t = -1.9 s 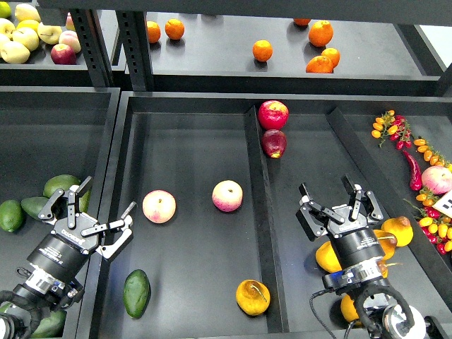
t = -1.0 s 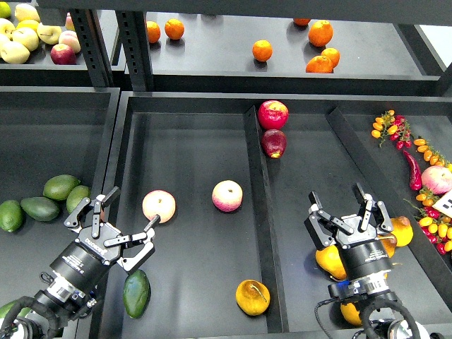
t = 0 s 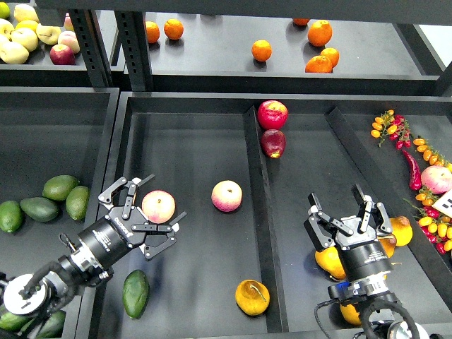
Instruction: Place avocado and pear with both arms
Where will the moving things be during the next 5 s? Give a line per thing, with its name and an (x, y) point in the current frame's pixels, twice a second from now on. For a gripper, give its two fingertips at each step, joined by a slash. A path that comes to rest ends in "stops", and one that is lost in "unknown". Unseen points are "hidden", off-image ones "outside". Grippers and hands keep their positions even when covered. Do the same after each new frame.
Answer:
green avocado: (136, 294) (136, 294) (136, 294) (136, 294) (136, 294) (136, 294) (136, 294) (136, 294) (136, 294) (141, 290) (146, 285)
left gripper: (153, 176)/(185, 213) (161, 178)/(163, 225) (168, 231)/(142, 269) (176, 253)/(135, 276) (176, 266)/(132, 279) (164, 276)/(120, 285) (161, 283)/(117, 292) (156, 288)/(114, 297) (154, 291)/(112, 300) (156, 288)/(120, 296) (160, 283)/(131, 290)
right gripper: (312, 194)/(357, 186) (322, 186)/(368, 178) (348, 141)/(393, 139) (352, 141)/(395, 141) (357, 129)/(401, 130) (358, 127)/(402, 128) stops

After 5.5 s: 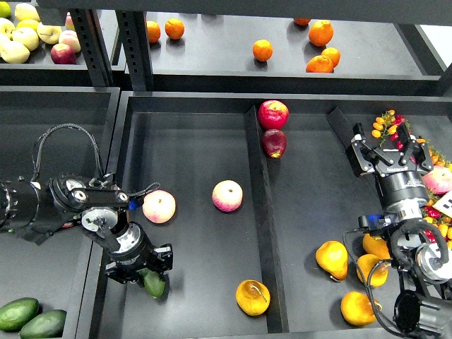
green avocado: (151, 280) (125, 241) (83, 227) (59, 252) (52, 266) (50, 270) (49, 270) (54, 279) stops
left gripper: (163, 279)/(141, 285) (138, 237)/(115, 245) (96, 222)/(72, 232) (72, 248)/(48, 260) (65, 261)/(41, 273) (62, 264)/(38, 277) (62, 264)/(38, 277) (76, 238)/(40, 257) (99, 153)/(96, 193) (105, 131)/(131, 170) (100, 147)/(139, 177)
right gripper: (358, 124)/(403, 124) (357, 115)/(402, 115) (359, 107)/(405, 107) (360, 107)/(408, 106) (358, 107)/(405, 107) (357, 108)/(403, 108) (357, 108)/(403, 107) (349, 111)/(397, 108) (309, 161)/(350, 145) (296, 212)/(327, 180) (302, 246)/(317, 202)

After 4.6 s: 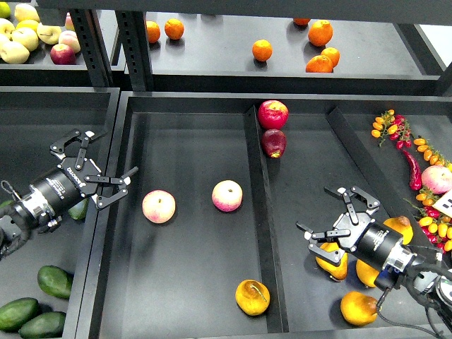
yellow pear: (253, 297) (253, 297) (253, 297) (253, 297) (253, 297) (253, 297) (252, 292) (252, 291) (243, 280) (249, 252) (310, 262)
left gripper: (105, 132)/(137, 169) (98, 152)/(140, 180) (82, 158)/(127, 184) (78, 161)/(123, 185) (80, 163)/(124, 187) (81, 164)/(124, 188) (81, 164)/(124, 188) (81, 164)/(124, 188) (81, 166)/(124, 190) stops
right gripper: (297, 225)/(325, 189) (304, 254)/(314, 207) (289, 283)/(286, 237) (273, 302)/(264, 255) (256, 314)/(247, 267) (252, 316)/(244, 271) (249, 308)/(243, 270) (250, 307)/(244, 273) (236, 288)/(235, 267) (242, 260)/(243, 239) (303, 270)/(304, 249)

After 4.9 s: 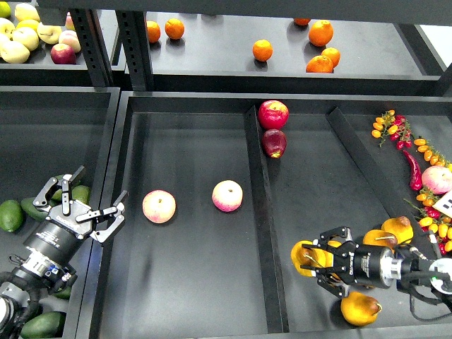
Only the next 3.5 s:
yellow pear: (308, 258) (320, 283) (323, 285) (316, 280) stops
right gripper: (301, 266)/(302, 245) (314, 291)/(315, 270) (316, 292)/(318, 272) (319, 297)/(321, 264) (305, 232)/(324, 194) (303, 199)/(330, 172) (301, 167)/(337, 150) (298, 160)/(336, 146)

